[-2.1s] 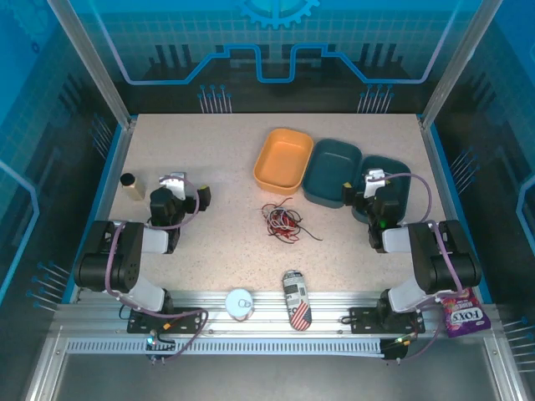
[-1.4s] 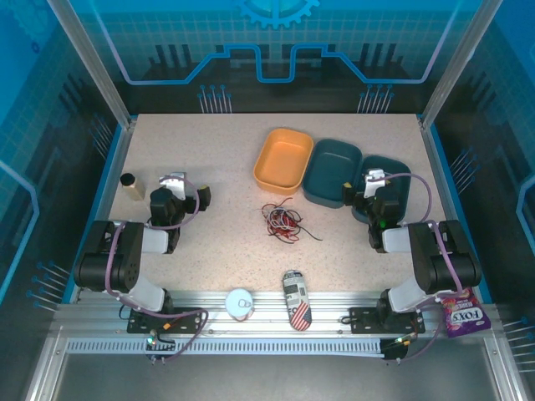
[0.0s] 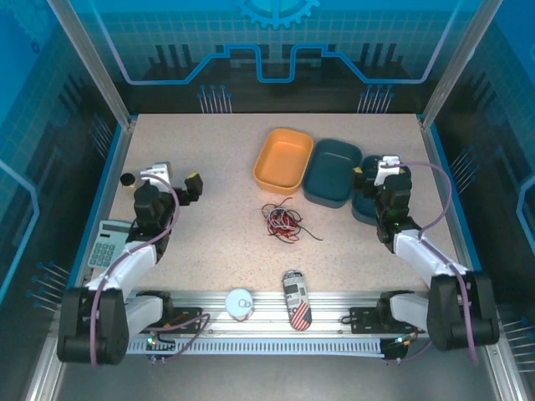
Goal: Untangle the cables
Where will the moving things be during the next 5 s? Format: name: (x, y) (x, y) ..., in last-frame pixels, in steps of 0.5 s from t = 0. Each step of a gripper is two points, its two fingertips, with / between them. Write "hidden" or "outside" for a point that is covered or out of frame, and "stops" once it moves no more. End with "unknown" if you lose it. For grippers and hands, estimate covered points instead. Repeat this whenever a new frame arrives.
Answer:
white cable: (279, 217) (279, 217) (279, 217) (279, 217) (279, 217) (279, 217) (279, 217) (278, 216) (271, 186) (302, 176) (343, 173)
robot's left gripper: (166, 176)/(195, 174) (194, 188)/(217, 186) (212, 212)/(232, 206) (219, 215)/(237, 204) (222, 213)/(240, 202) (222, 213)/(241, 203) (224, 214)/(244, 205) (244, 218)/(263, 215) (254, 221)/(273, 219) (253, 218)/(273, 216) (253, 216)/(272, 214)
robot's right gripper: (360, 169)/(391, 170) (325, 187)/(358, 186) (288, 199)/(318, 196) (281, 205)/(300, 202) (275, 210)/(289, 205) (277, 214)/(288, 209) (278, 208)/(279, 208) (274, 197)/(274, 197) (277, 179)/(277, 178) (293, 165)/(293, 165) (348, 155)/(348, 155)

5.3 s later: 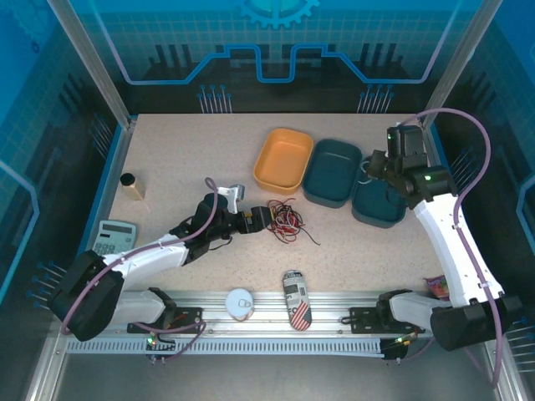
white cable: (367, 171) (380, 193) (382, 203) (386, 205) stops
robot's left gripper: (251, 215)/(272, 213) (247, 213)/(268, 211) (243, 217)/(265, 214) (251, 210)/(274, 209) (258, 213)/(277, 207) (254, 211)/(270, 200) (249, 216)/(267, 204) (246, 215)/(267, 204) (249, 211)/(272, 207) (270, 210)/(284, 210) (278, 209)/(282, 209)
robot's right gripper: (380, 162)/(381, 162) (392, 181)/(392, 181) (381, 185)/(391, 188) (340, 198)/(351, 201) (302, 218)/(311, 218) (283, 212)/(291, 212) (285, 214)/(291, 214) (288, 215)/(289, 215) (290, 205)/(290, 205) (294, 206)/(294, 206) (298, 205)/(299, 205)

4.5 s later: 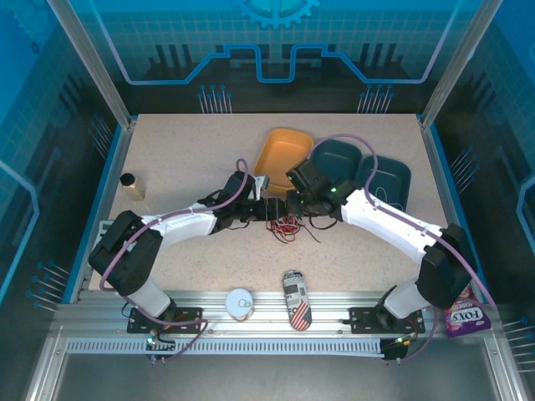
white cable: (285, 221) (287, 220) (289, 218) (291, 218) (289, 215) (292, 205) (290, 203) (284, 200) (282, 196) (283, 194) (283, 204)
red cable: (285, 222) (285, 222) (283, 221) (278, 222) (272, 223) (274, 220) (274, 220) (271, 219) (272, 221) (275, 225) (273, 232)
black cable: (289, 222) (289, 222) (289, 220) (284, 219) (276, 220) (274, 218) (271, 217) (266, 215) (262, 216) (260, 220) (265, 228)
robot's left gripper: (270, 210)/(284, 210) (278, 209)/(282, 209) (276, 208)/(276, 208) (264, 211)/(264, 211) (246, 213)/(246, 213) (245, 213)/(245, 213) (244, 212)/(245, 212) (236, 210)/(236, 210) (233, 213)/(233, 213) (225, 213)/(225, 213) (218, 207)/(233, 203)
robot's right gripper: (294, 206)/(294, 206) (298, 205)/(299, 205) (312, 201)/(313, 201) (330, 199)/(330, 199) (331, 191)/(332, 191) (323, 175)/(324, 175) (322, 172)/(322, 172) (300, 168)/(301, 168) (302, 157)/(303, 156) (299, 156)/(300, 155) (292, 177)/(292, 177)

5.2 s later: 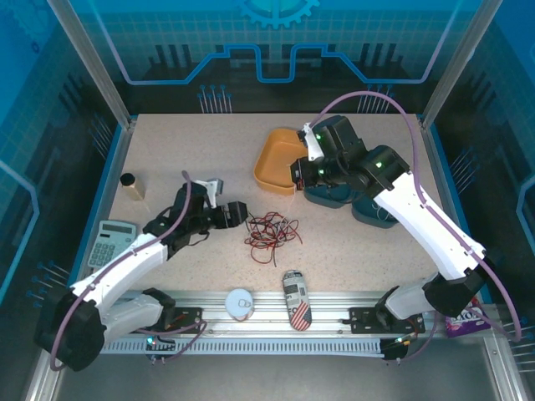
white cable: (283, 208) (295, 212) (300, 214) (300, 218) (297, 208) (293, 189) (302, 191) (303, 191) (303, 191) (301, 190) (291, 189)
red cable: (272, 235) (274, 235) (274, 236) (275, 238) (277, 230) (280, 213) (294, 219) (298, 221) (299, 221) (297, 218) (285, 212)
black cable: (267, 231) (268, 231) (268, 231) (268, 233) (270, 229) (273, 221) (286, 225) (290, 226) (290, 226) (285, 222) (270, 214)
robot's left gripper: (226, 212)/(246, 210) (246, 213)/(270, 213) (262, 209)/(284, 215) (275, 216)/(297, 224) (273, 219)/(284, 222) (229, 207)/(241, 205) (231, 195)/(249, 194) (254, 203)/(271, 214) (283, 206)/(295, 218) (293, 206)/(293, 206) (262, 197)/(262, 197)
robot's right gripper: (293, 174)/(294, 174) (318, 171)/(318, 171) (333, 182)/(333, 182) (330, 184)/(330, 184) (324, 179)/(324, 179) (324, 155)/(324, 155) (313, 152)/(314, 152) (304, 153)/(305, 153) (304, 154)/(305, 154) (305, 155)/(305, 155) (318, 156)/(319, 156)

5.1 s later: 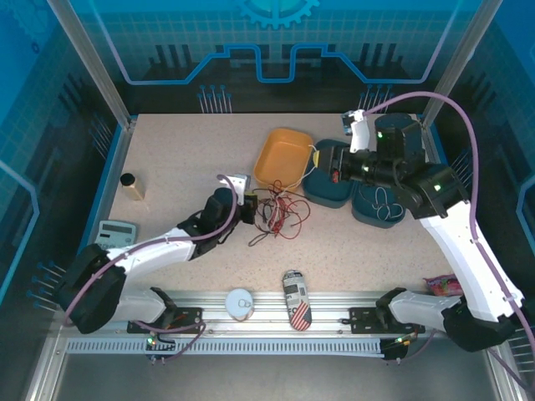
white cable: (290, 189) (271, 185) (294, 193) (290, 197) (285, 186) (275, 180) (269, 176) (263, 164) (269, 160) (273, 166) (276, 172)
red cable: (283, 211) (261, 209) (269, 216) (273, 217) (278, 220) (279, 215) (277, 212) (256, 197) (249, 207) (253, 212) (257, 216)
black cable: (267, 213) (236, 211) (238, 218) (236, 217) (245, 222) (246, 220) (244, 219) (239, 213) (223, 214) stops
robot's left gripper: (254, 196)/(255, 196) (205, 203)/(205, 203) (199, 211)/(199, 211) (203, 209)/(206, 207) (235, 212)/(241, 212) (257, 213)/(274, 219) (264, 210)/(279, 212) (242, 213)/(245, 211) (212, 214)/(213, 214) (200, 210)/(200, 210) (218, 200)/(232, 197)
robot's right gripper: (316, 157)/(316, 157) (309, 158)/(310, 158) (328, 165)/(329, 165) (314, 172)/(315, 172) (291, 137)/(292, 137) (272, 136)/(272, 135) (257, 136)/(257, 136) (278, 120)/(278, 120) (301, 110)/(301, 109) (306, 162)/(306, 162) (301, 153)/(302, 153)

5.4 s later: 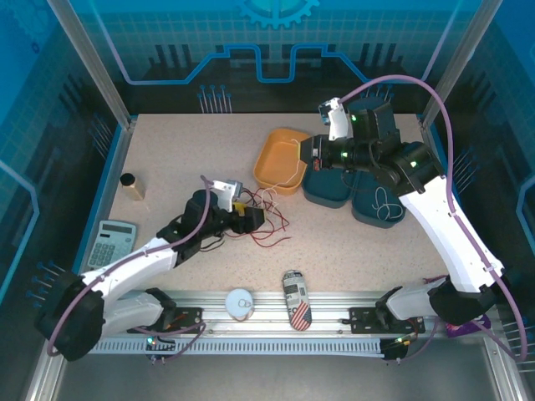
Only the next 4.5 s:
white cable: (279, 178) (292, 179) (289, 178) (315, 176) (341, 179) (400, 166) (378, 191) (386, 190) stops
robot's left gripper: (247, 207)/(265, 211) (272, 205)/(287, 208) (285, 204)/(292, 205) (276, 209)/(277, 209) (257, 205)/(267, 205) (231, 208)/(256, 208) (218, 214)/(245, 212) (212, 214)/(239, 212) (205, 216)/(233, 213) (204, 216)/(231, 213)
robot's right gripper: (298, 150)/(299, 150) (297, 148)/(297, 148) (299, 149)/(300, 149) (326, 143)/(326, 143) (365, 132)/(366, 132) (398, 128)/(399, 129) (394, 154)/(395, 155) (380, 168)/(381, 168) (366, 176)/(378, 177) (368, 161)/(387, 165)

